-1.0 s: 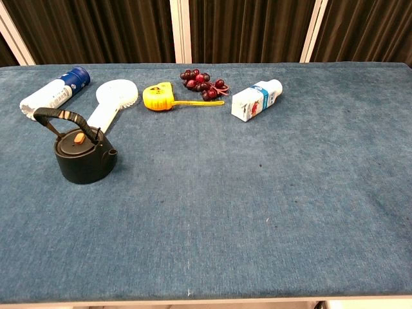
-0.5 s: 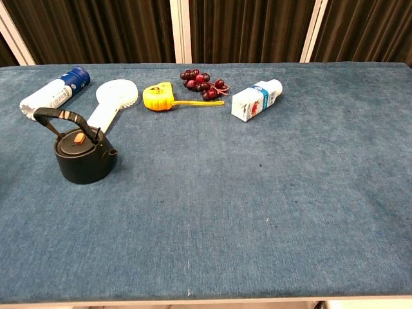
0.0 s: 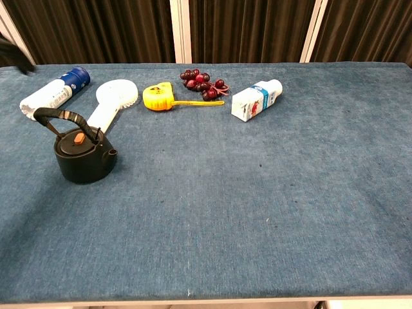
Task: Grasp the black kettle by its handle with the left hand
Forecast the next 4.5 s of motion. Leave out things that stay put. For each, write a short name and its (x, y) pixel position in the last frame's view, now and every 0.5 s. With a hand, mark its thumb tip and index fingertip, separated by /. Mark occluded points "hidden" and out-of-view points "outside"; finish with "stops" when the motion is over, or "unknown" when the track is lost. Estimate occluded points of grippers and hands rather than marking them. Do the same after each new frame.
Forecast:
black kettle: (82, 151) (82, 151) (82, 151) (82, 152) (82, 153) (84, 154) (87, 156) (67, 149) (39, 130) (29, 123)
left robot hand: (0, 132)/(31, 71) (50, 151)/(84, 104) (60, 158)/(78, 125) (62, 163)/(68, 134) (69, 173)/(60, 146) (76, 187)/(60, 158) (86, 184)/(48, 149) (93, 122)/(38, 122) (76, 82)/(15, 96) (59, 91)/(5, 88)

